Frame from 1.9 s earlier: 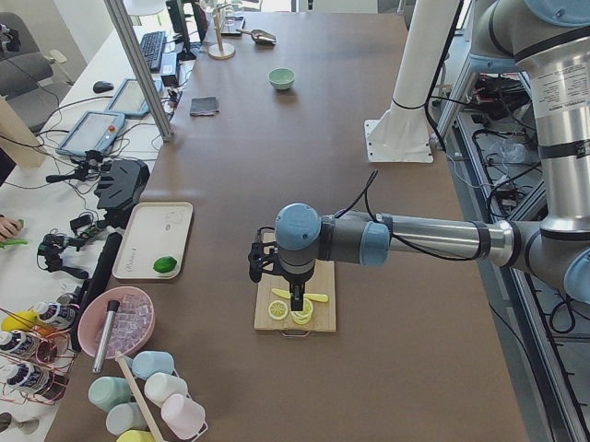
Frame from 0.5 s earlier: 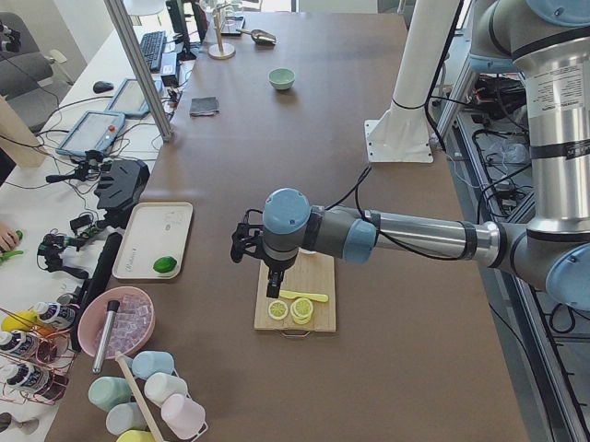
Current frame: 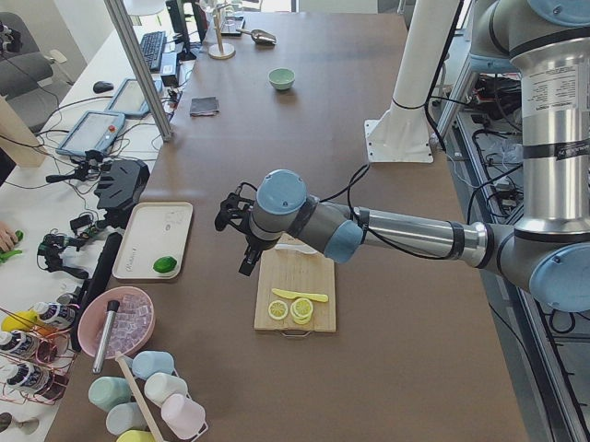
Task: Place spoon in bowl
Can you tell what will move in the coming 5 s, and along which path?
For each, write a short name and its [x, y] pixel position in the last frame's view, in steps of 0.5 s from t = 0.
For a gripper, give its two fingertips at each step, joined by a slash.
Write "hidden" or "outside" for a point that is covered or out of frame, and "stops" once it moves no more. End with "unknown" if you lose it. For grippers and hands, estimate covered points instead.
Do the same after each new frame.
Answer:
white spoon: [299, 249] [299, 249] [299, 249] [299, 249] [299, 249] [299, 249] [299, 249] [296, 237] [291, 209] [286, 182] [284, 171]
robot's left gripper: [247, 268]/[261, 239] [238, 264]/[255, 236] [256, 246]/[267, 219] [278, 246]/[285, 221] [288, 258]/[294, 238] [287, 254]/[291, 241] [286, 252]/[288, 244] [286, 253]/[288, 248] [285, 239]/[286, 235] [274, 192]/[275, 188] [276, 167]/[276, 163]
robot's right gripper: outside outside [293, 20]/[295, 14] [292, 35]/[295, 30] stops

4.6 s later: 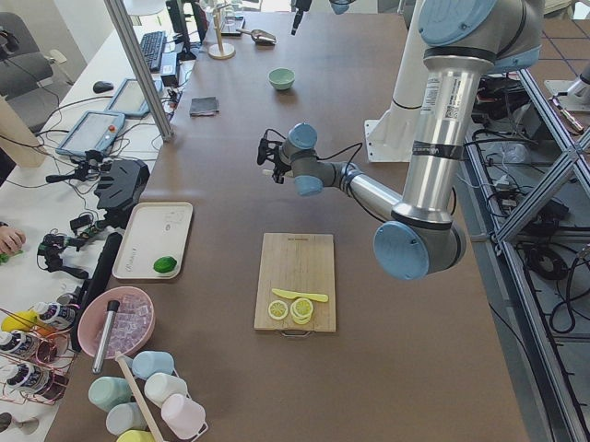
white spoon: [284, 174] [284, 170] [285, 166] [285, 163] [284, 164] [284, 163] [285, 161] [286, 150] [288, 137] [290, 133] [293, 130]
green bowl: [281, 78] [281, 78] [281, 78] [281, 79] [281, 80] [280, 86] [279, 102] [289, 120] [294, 133] stops
robot's left gripper: [274, 179]/[275, 175] [276, 166]/[276, 163] [276, 166]/[277, 162] [276, 166]/[276, 163] [275, 168]/[275, 164] [275, 168]/[276, 165] [275, 164]/[276, 160] [275, 158]/[275, 155] [281, 139]/[281, 136] [298, 126]/[298, 123] [293, 125]/[293, 122]
robot's right gripper: [293, 37]/[296, 31] [288, 41]/[292, 37] [282, 61]/[286, 56] [284, 73]/[289, 66] [284, 77]/[287, 74] [282, 81]/[282, 81] [288, 102]/[289, 102] [301, 124]/[302, 124] [288, 119]/[294, 115] [282, 94]/[288, 87] [281, 89]/[287, 82]

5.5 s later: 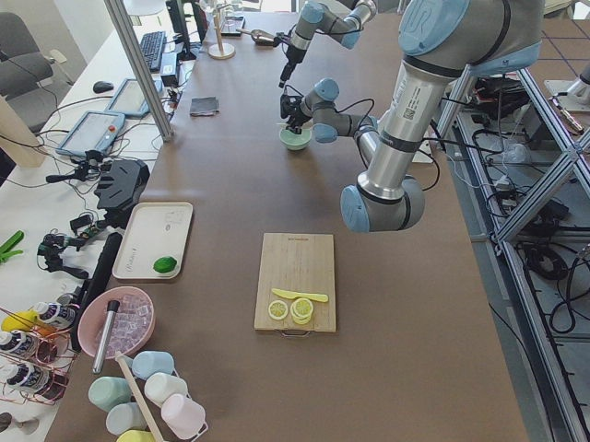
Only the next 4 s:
white spoon: [295, 128] [292, 132] [290, 136] hidden hidden [289, 138] stops
robot's left gripper: [288, 130]/[287, 127] [284, 134]/[285, 121] [274, 142]/[277, 122] [256, 191]/[265, 170] [262, 284]/[270, 257] [268, 302]/[277, 272] [277, 301]/[284, 270] [282, 293]/[290, 263] [281, 299]/[289, 268]
robot's right gripper: [280, 89]/[286, 81] [279, 86]/[284, 78] [275, 71]/[278, 61] [284, 37]/[282, 27] [304, 17]/[300, 8] [308, 14]/[305, 8] [310, 7]/outside stops

